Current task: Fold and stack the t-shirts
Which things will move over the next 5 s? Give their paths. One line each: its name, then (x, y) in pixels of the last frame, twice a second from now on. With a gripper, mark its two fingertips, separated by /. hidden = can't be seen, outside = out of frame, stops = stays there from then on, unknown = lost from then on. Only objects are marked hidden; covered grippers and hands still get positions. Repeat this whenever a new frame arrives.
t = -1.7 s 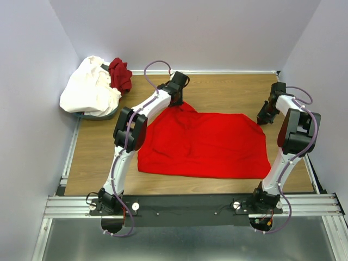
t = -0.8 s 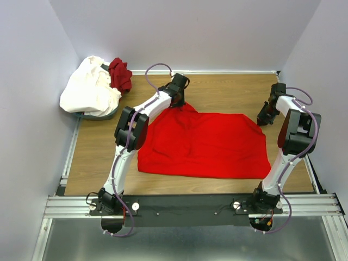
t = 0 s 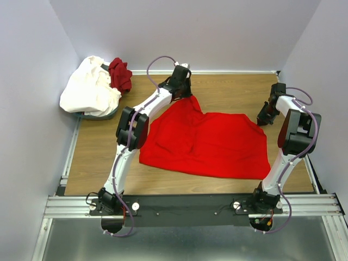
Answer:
robot's left gripper: (190, 94)/(190, 94) (186, 99)/(191, 99) (185, 96)/(190, 96) (186, 96)/(190, 96) (186, 100)/(189, 99) (188, 99)/(188, 99) (189, 101)/(189, 101) (198, 91)/(198, 91) (212, 98)/(212, 98) (193, 100)/(206, 102) (174, 114)/(188, 113)

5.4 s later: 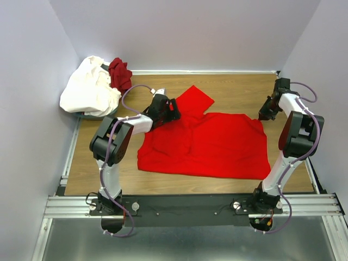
bright red t-shirt: (202, 141) (200, 143) (199, 145) (199, 145) (199, 145) (199, 145) (199, 145) (199, 143) (198, 136) (198, 130) (199, 132)
robot's left gripper: (166, 118)/(179, 115) (158, 126)/(172, 121) (157, 114)/(172, 110) (164, 94)/(177, 93) (161, 89)/(172, 88) (162, 93)/(171, 93) (165, 95)/(169, 95) (167, 95)/(167, 95) (165, 81)/(165, 81) (163, 74)/(163, 74) (162, 89)/(162, 89)
robot's right gripper: (260, 119)/(260, 119) (260, 123)/(260, 123) (262, 122)/(262, 122) (262, 119)/(262, 119) (260, 120)/(260, 120) (259, 121)/(259, 121) (259, 122)/(259, 122) (258, 121)/(258, 121) (260, 105)/(260, 105) (259, 103)/(259, 103) (262, 111)/(262, 111)

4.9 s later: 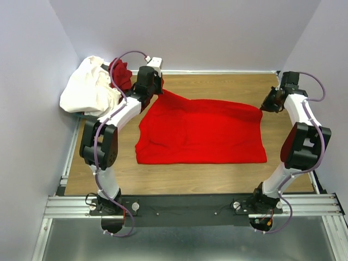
bright red t-shirt: (199, 131) (200, 137) (199, 142) (198, 141) (198, 141) (198, 141) (198, 141) (199, 141) (199, 140) (200, 137) (200, 129)
robot's left gripper: (161, 84)/(161, 84) (160, 100)/(160, 100) (153, 118)/(153, 118) (148, 126)/(153, 126) (148, 127)/(161, 127) (143, 115)/(156, 113) (140, 113)/(152, 111) (141, 115)/(151, 114) (147, 112)/(149, 112) (148, 109)/(148, 109) (152, 95)/(153, 95)
robot's right gripper: (261, 109)/(261, 109) (266, 119)/(266, 119) (265, 131)/(265, 131) (263, 134)/(270, 138) (258, 128)/(266, 133) (253, 127)/(260, 132) (254, 127)/(261, 132) (256, 129)/(261, 132) (259, 129)/(259, 129) (261, 128)/(261, 128) (264, 125)/(264, 125)

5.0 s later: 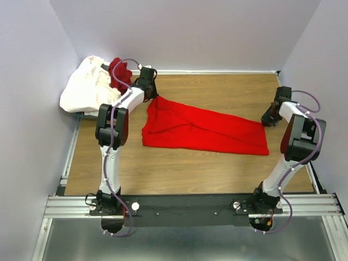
robot's left gripper: (152, 95)/(153, 95) (149, 96)/(158, 95) (169, 111)/(174, 111) (169, 112)/(173, 112) (169, 107)/(174, 107) (169, 109)/(172, 109) (170, 111)/(170, 111) (169, 117)/(169, 117) (173, 126)/(173, 126) (176, 135)/(176, 135) (178, 139)/(178, 139)
robot's right gripper: (264, 125)/(264, 125) (262, 113)/(271, 120) (262, 116)/(271, 123) (262, 116)/(271, 123) (261, 117)/(270, 123) (261, 117)/(270, 123) (260, 117)/(270, 123) (260, 117)/(269, 123) (259, 119)/(268, 125) stops

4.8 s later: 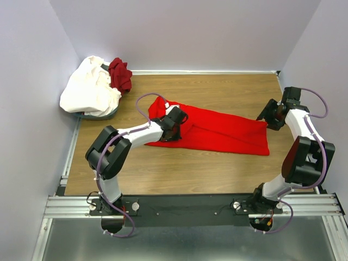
bright red t-shirt: (202, 129) (202, 130) (202, 130) (202, 129) (205, 127) (206, 127) (200, 131) (192, 133) (192, 133) (192, 132) (189, 129)
robot's left gripper: (176, 138)/(176, 138) (180, 140)/(180, 140) (177, 138)/(190, 138) (169, 138)/(183, 136) (170, 129)/(184, 128) (167, 116)/(180, 116) (166, 109)/(179, 109) (168, 103)/(181, 104) (163, 103)/(177, 102) (166, 110)/(180, 109) (167, 102)/(179, 101)
robot's right gripper: (257, 119)/(267, 126) (257, 120)/(266, 127) (256, 120)/(265, 126) (242, 121)/(252, 126) (236, 133)/(245, 138) (224, 143)/(233, 149) (207, 152)/(217, 157) (185, 159)/(196, 162) (189, 153)/(200, 155) (197, 163)/(208, 164) (188, 163)/(199, 164)

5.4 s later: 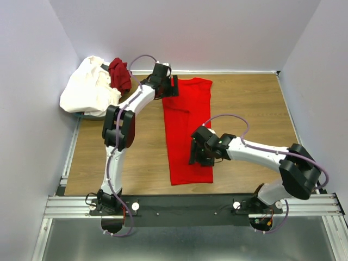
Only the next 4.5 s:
robot's left gripper: (164, 95)/(177, 94) (166, 138)/(180, 140) (163, 166)/(175, 167) (164, 179)/(174, 181) (175, 182)/(176, 182) (175, 183)/(175, 183) stops
robot's right gripper: (189, 163)/(201, 165) (203, 174)/(214, 176) (204, 176)/(214, 178) (206, 176)/(210, 177) (210, 178)/(210, 178) (214, 181)/(214, 181) (219, 181)/(225, 183) (207, 174)/(216, 176) (207, 179)/(213, 180) (211, 182)/(211, 182)

